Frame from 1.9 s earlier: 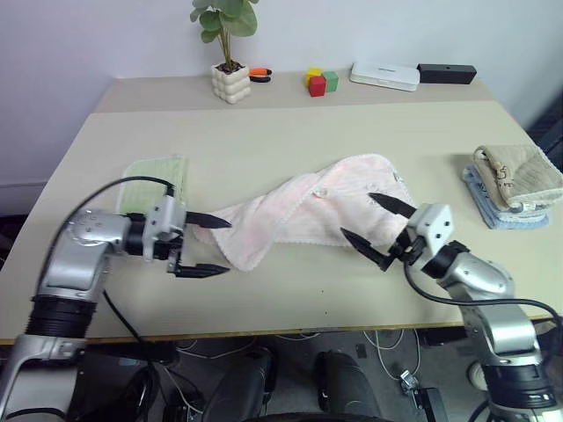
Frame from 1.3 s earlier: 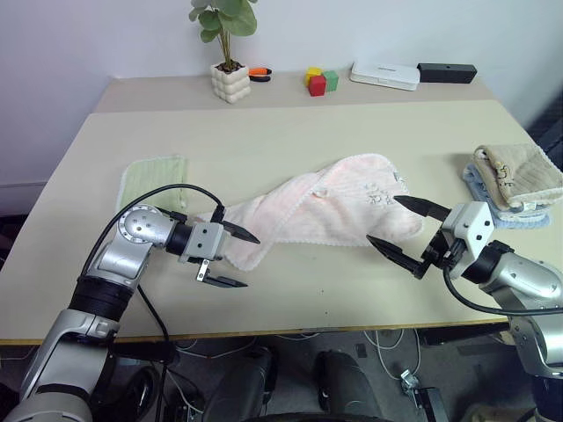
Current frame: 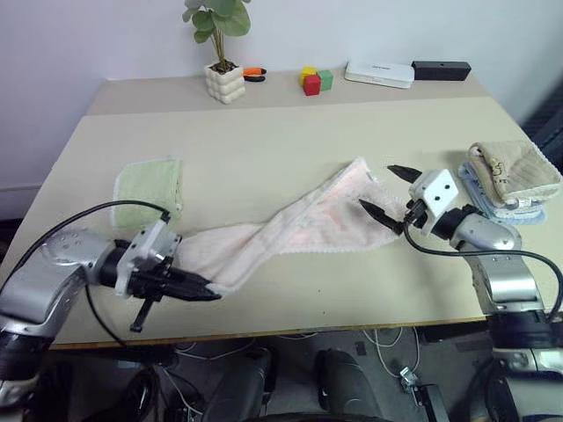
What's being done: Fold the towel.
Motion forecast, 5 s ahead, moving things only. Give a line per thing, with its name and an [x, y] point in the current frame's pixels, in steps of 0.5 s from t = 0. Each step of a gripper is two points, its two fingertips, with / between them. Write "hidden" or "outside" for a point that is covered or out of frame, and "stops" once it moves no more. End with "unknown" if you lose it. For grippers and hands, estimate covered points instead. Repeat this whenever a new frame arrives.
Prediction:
pink towel: [297, 229] [275, 252] [273, 253] [273, 253] [297, 213] [292, 89] [304, 194] [305, 210] [301, 215] [296, 219] [296, 216]
left gripper: [213, 282]/[222, 296] [201, 334]/[208, 349] [206, 327]/[213, 342] [208, 331]/[215, 345] [218, 183]/[222, 186] [197, 35]/[200, 39] [201, 183]/[209, 189] [194, 205]/[201, 209] [194, 203]/[200, 206] [193, 196]/[198, 199] [191, 190]/[197, 193]
right gripper: [387, 167]/[358, 200] [339, 152]/[327, 191] [296, 156]/[308, 185] [307, 178]/[310, 184] [370, 129]/[372, 134] [425, 38]/[426, 44] [403, 212]/[408, 219] [409, 236]/[413, 243] [404, 219]/[409, 225] [392, 201]/[398, 207] [385, 190]/[390, 195]

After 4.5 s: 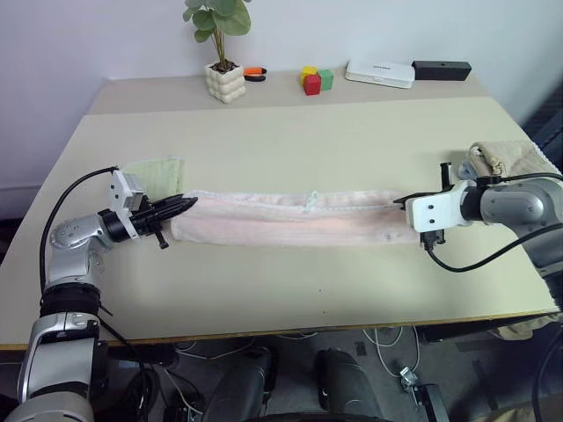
left gripper: [193, 196]/[198, 199] [191, 190]/[197, 193] [189, 186]/[205, 199] [181, 166]/[207, 185] [175, 148]/[200, 162] [254, 149]/[258, 149] [288, 193]/[291, 194] [234, 186]/[238, 187] [197, 176]/[201, 176] [207, 149]/[210, 150] [223, 146]/[226, 148]
right gripper: [392, 201]/[398, 207] [385, 190]/[390, 195] [377, 186]/[380, 203] [385, 163]/[381, 197] [405, 130]/[378, 161] [342, 166]/[338, 169] [342, 182]/[339, 185] [367, 186]/[363, 188] [377, 187]/[374, 190] [393, 165]/[389, 167] [410, 195]/[407, 200]

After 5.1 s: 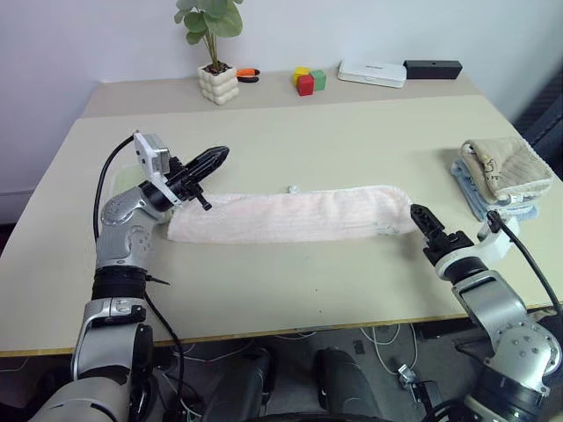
pink towel: [297, 215] [297, 215] [297, 215] [299, 215] [339, 214] [308, 215] [298, 217] stops
left gripper: [226, 147]/[230, 149] [228, 194]/[231, 198] [223, 190]/[230, 218] [225, 191]/[230, 218] [219, 192]/[225, 220] [218, 190]/[225, 218] [218, 192]/[226, 220] [218, 192]/[227, 220] [222, 198]/[230, 222] [230, 227]/[238, 234] [229, 241]/[234, 241]
right gripper: [413, 204]/[411, 209] [397, 209]/[398, 217] [395, 200]/[402, 215] [409, 208]/[408, 215] [447, 203]/[444, 210] [347, 202]/[345, 207] [305, 221]/[303, 226] [314, 197]/[295, 224] [338, 155]/[319, 166] [331, 191]/[324, 196] [333, 193]/[314, 206]

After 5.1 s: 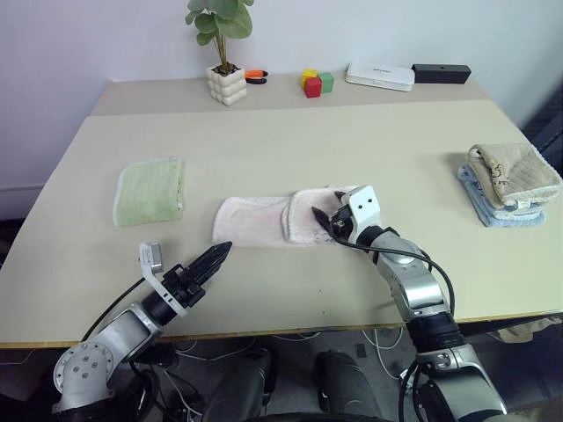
pink towel: [296, 219] [296, 219] [297, 218] [299, 215] [300, 201] [326, 209] [340, 211] [341, 211] [343, 211] [341, 212] [336, 213]
left gripper: [228, 244]/[232, 242] [229, 237]/[233, 236] [232, 232]/[236, 231] [236, 218]/[240, 217] [247, 170]/[250, 170] [323, 206]/[328, 209] [361, 229]/[366, 241] [368, 228]/[374, 258] [338, 171]/[346, 186] [327, 155]/[334, 156] [326, 175]/[330, 176]
right gripper: [334, 192]/[311, 207] [338, 179]/[307, 200] [342, 169]/[309, 190] [353, 165]/[321, 188] [392, 191]/[367, 223] [410, 195]/[384, 227] [422, 197]/[393, 227] [429, 185]/[396, 214] [409, 145]/[386, 157] [373, 159]/[364, 161] [368, 190]/[363, 193]

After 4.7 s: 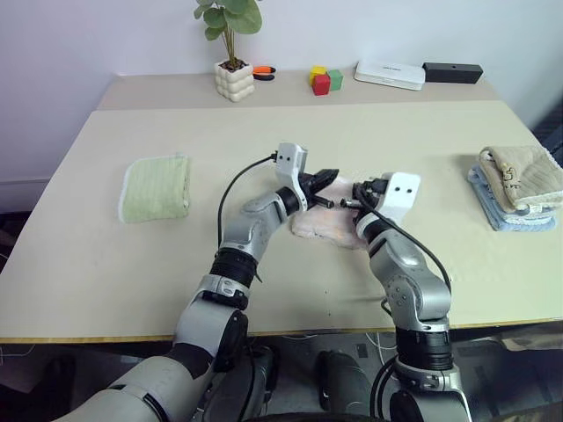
pink towel: [340, 212] [334, 213] [332, 214] [332, 214] [334, 214] [343, 214] [343, 203] [296, 159] [194, 112] [139, 132] [149, 170]
left gripper: [335, 170]/[340, 171] [320, 179]/[324, 180] [290, 168]/[308, 169] [279, 190]/[293, 189] [296, 215]/[302, 212] [315, 215]/[321, 212] [317, 203]/[322, 201] [276, 160]/[280, 158] [186, 113]/[189, 110] [136, 141]/[138, 137] [150, 190]/[150, 186]
right gripper: [359, 183]/[355, 186] [373, 195]/[369, 198] [398, 185]/[392, 187] [405, 180]/[388, 200] [404, 184]/[380, 217] [408, 178]/[381, 212] [409, 176]/[381, 210] [404, 178]/[378, 213] [390, 176]/[370, 212] [377, 174]/[362, 211] [375, 178]/[361, 215]

